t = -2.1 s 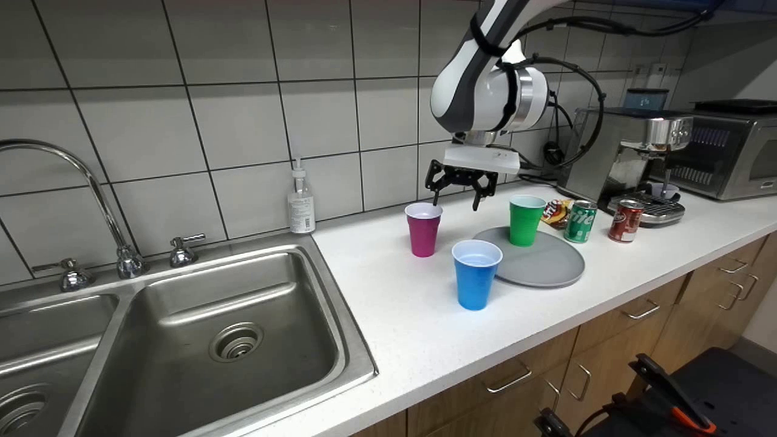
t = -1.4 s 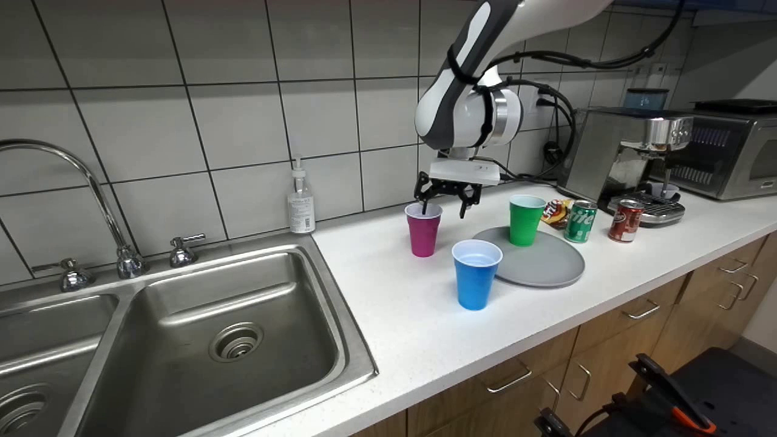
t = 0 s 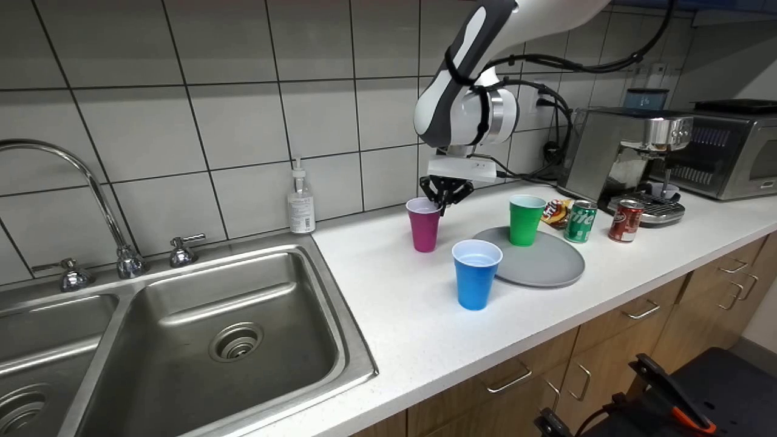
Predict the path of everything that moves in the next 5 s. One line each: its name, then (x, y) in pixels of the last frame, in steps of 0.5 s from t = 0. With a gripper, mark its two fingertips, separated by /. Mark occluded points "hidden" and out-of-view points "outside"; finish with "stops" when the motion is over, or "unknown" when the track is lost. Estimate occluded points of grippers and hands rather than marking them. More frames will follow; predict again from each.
magenta plastic cup: (424, 223) (444, 216) (464, 209) (481, 214) (492, 221) (497, 229) stops
gripper: (441, 214)/(439, 214) (457, 204)/(455, 204) (483, 201)/(481, 201) (499, 206)/(497, 205) (511, 211)/(509, 211) (515, 219)/(513, 218) (518, 223)/(511, 222) (529, 213)/(499, 209) (533, 195)/(494, 189) (538, 197)/(497, 190) (547, 202)/(503, 196)

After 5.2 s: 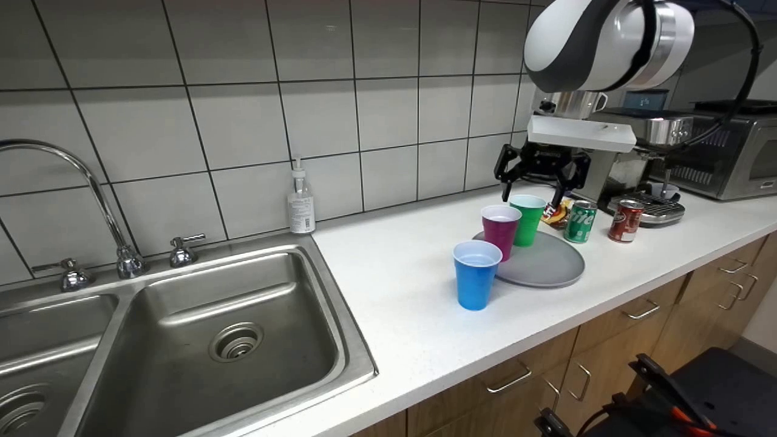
gripper: (552, 204)/(506, 200) (553, 211)/(506, 208) (554, 211)/(507, 209) (545, 216)/(501, 219) (537, 229)/(494, 235) (533, 240)/(490, 246) (526, 248)/(485, 256) (520, 255)/(483, 262) (505, 263)/(492, 265) (497, 262)/(495, 263) (502, 253)/(500, 254)

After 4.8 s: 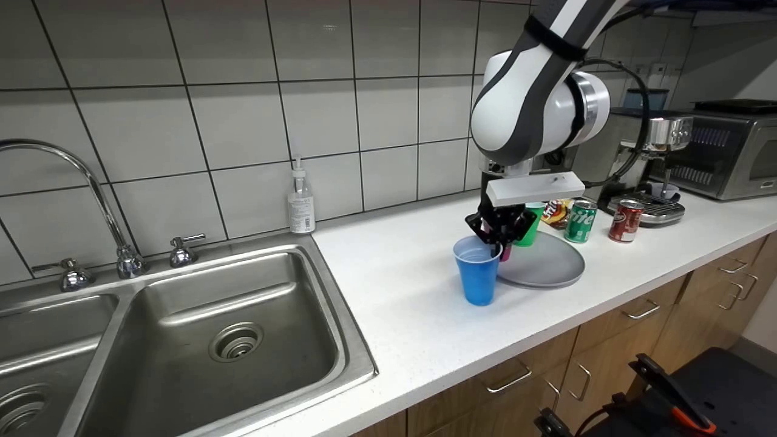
blue plastic cup: (478, 268) (496, 261) (518, 254) (540, 246) (551, 240) (555, 237) (557, 239) (559, 242) stops
gripper: (498, 257)/(496, 258) (513, 249)/(511, 249) (542, 245)/(540, 246) (567, 240)/(564, 240) (577, 232)/(575, 232) (579, 231)/(577, 231) (577, 235)/(574, 234) (577, 238)/(563, 236) (594, 233)/(554, 229) (602, 226)/(556, 220) (617, 225)/(568, 222)

